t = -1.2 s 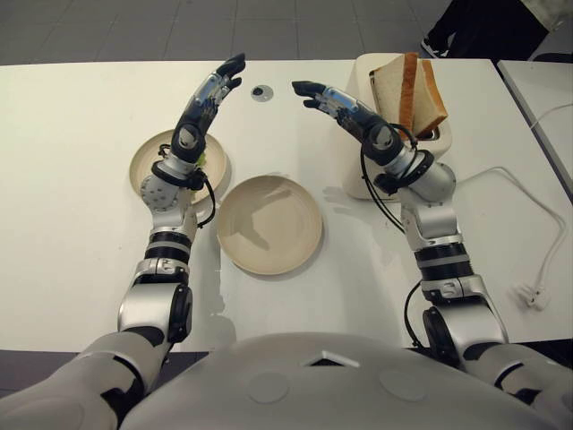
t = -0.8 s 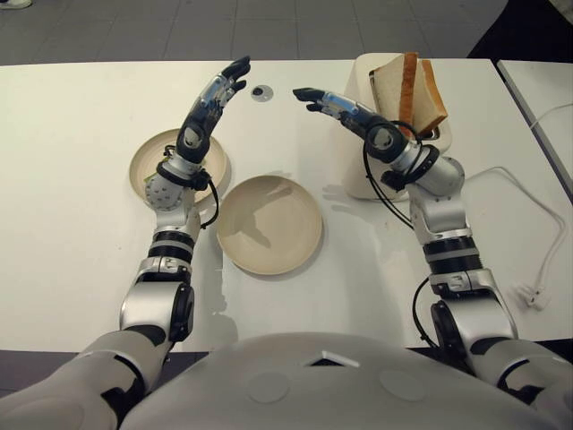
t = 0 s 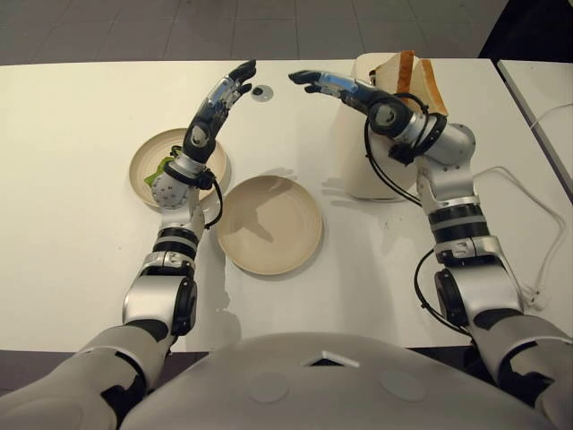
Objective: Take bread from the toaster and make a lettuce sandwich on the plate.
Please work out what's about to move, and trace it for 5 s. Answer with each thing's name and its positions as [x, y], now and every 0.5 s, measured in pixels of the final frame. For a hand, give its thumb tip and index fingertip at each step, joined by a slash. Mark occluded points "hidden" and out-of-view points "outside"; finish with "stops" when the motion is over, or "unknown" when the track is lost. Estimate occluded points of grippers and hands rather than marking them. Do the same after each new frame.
white bread slice: [426, 100] [426, 100] [426, 100] [426, 94] [426, 67] [463, 22] [388, 104] [284, 218] [275, 225] [271, 228] [271, 229]
white bread slice: [394, 93] [397, 96] [397, 96] [403, 93] [406, 88] stops
green lettuce leaf: [176, 174] [176, 174] [176, 174] [176, 174] [176, 174] [176, 174] [175, 176] [174, 178] [223, 183] [253, 193] [270, 207]
beige plate: [178, 168] [178, 168] [178, 168] [178, 168] [178, 168] [178, 168] [178, 170] [178, 171] [188, 171] stops
cream toaster: [390, 128] [390, 128] [390, 128] [395, 125] [398, 119] stops
left robot hand: [199, 133]/[255, 62] [201, 132]/[257, 61] [203, 131]/[260, 61] [204, 130]/[260, 60] [204, 130]/[260, 61] [210, 131]/[241, 63] [197, 153]/[213, 101] [178, 180]/[184, 148] [215, 182]/[223, 161] [236, 193]/[251, 170] [247, 210]/[272, 175]
right robot hand: [386, 114]/[288, 76] [494, 40]/[476, 1] [466, 87]/[482, 37] [422, 115]/[437, 75] [432, 74]/[447, 43] outside outside [283, 197]/[293, 176] [309, 164]/[300, 128] [338, 138]/[332, 96] [371, 117]/[381, 73]

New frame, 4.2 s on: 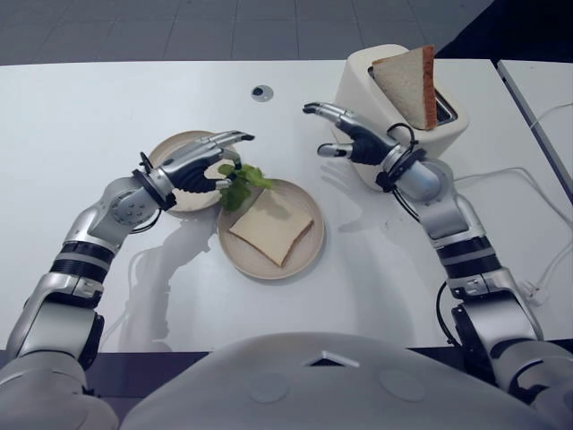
white bread slice: [271, 228] [271, 228] [271, 229] [271, 229] [271, 229] [271, 229] [271, 234] [274, 228] [278, 220] [281, 208] [279, 177]
white bread slice: [406, 87] [406, 87] [406, 87] [409, 71] [414, 30] [321, 160] [280, 211] [277, 205] [279, 193] [281, 177] [279, 149]
green lettuce leaf: [243, 185] [259, 198] [276, 212] [286, 220] [286, 220] [286, 220] [286, 225] [289, 217] [293, 205] [295, 190] [292, 162]
beige plate: [271, 229] [271, 229] [271, 229] [271, 229] [271, 229] [271, 229] [273, 234] [277, 228] [282, 219] [285, 205] [282, 173]
left robot hand: [229, 183]/[239, 167] [241, 200]/[260, 172] [252, 217]/[280, 177] [256, 224]/[292, 174] [249, 217]/[290, 158] [130, 133]/[158, 32] [206, 241]/[264, 181] [233, 269]/[286, 233] [234, 265]/[271, 243] [234, 246]/[258, 228] [234, 172]/[260, 117]
right robot hand: [319, 150]/[304, 109] [351, 130]/[352, 87] [383, 109]/[400, 64] [408, 79]/[435, 39] [420, 34]/[449, 13] [329, 161]/[343, 133] [292, 206]/[294, 180] [312, 221]/[306, 203] [342, 237]/[329, 228] [365, 230]/[346, 222] [362, 134]/[341, 92]

